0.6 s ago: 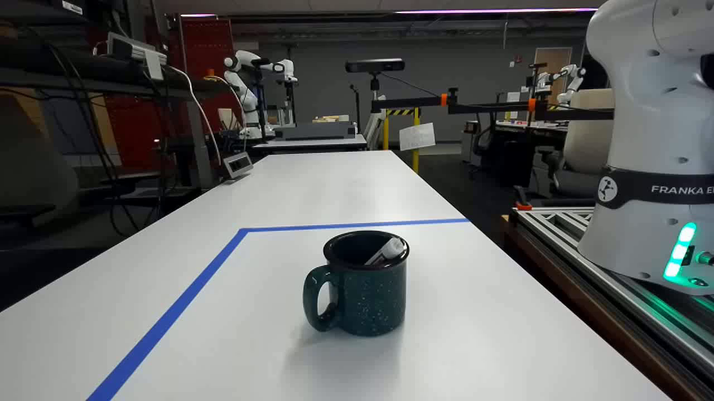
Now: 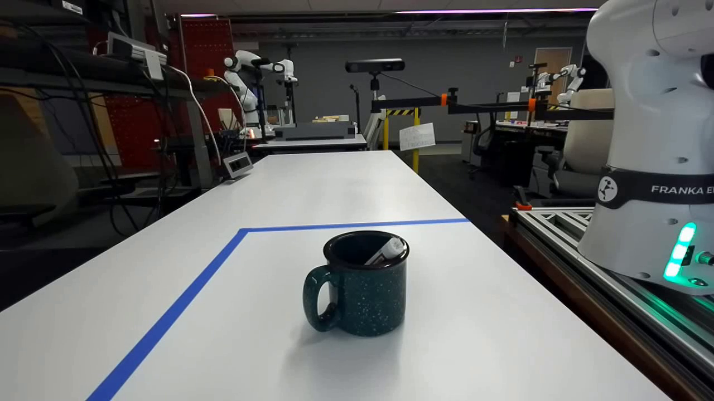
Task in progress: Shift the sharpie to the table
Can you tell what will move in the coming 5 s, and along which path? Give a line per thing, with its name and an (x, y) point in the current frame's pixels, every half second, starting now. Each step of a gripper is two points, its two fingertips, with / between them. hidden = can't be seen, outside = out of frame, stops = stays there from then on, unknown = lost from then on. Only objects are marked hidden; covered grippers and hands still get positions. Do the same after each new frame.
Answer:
gripper: outside (441, 24)/outside (399, 78)/(385, 27) (381, 126)/(347, 93) (373, 158)/(334, 143) (376, 189)/(356, 190) (384, 204)/(365, 208) (385, 219)/(376, 222) (386, 231)/(375, 236) (381, 242)/(371, 248) (380, 248)/(366, 257)

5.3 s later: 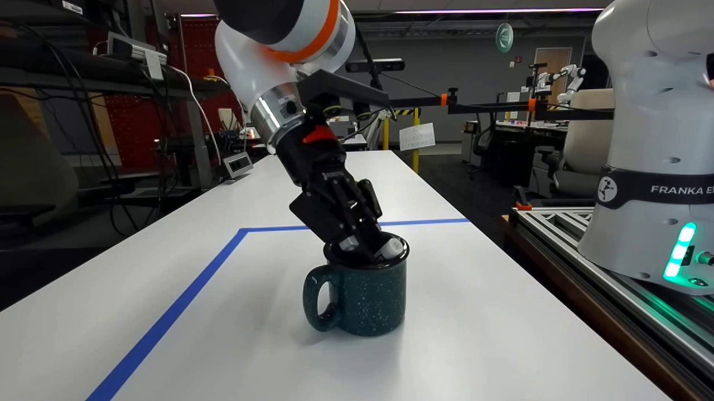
white marker with orange-brown cap: (367, 274) (368, 275) (369, 183) (334, 162) (320, 185) (325, 220) (326, 235) (328, 250) stops
gripper: (384, 254)/(371, 264) (385, 261)/(378, 266) (394, 182)/(387, 183) (338, 139)/(330, 138) (332, 187)/(325, 188) (337, 230)/(330, 233) (338, 250)/(332, 254) (344, 240)/(327, 252) (350, 169)/(338, 180) (342, 131)/(348, 136) (344, 132)/(352, 137)

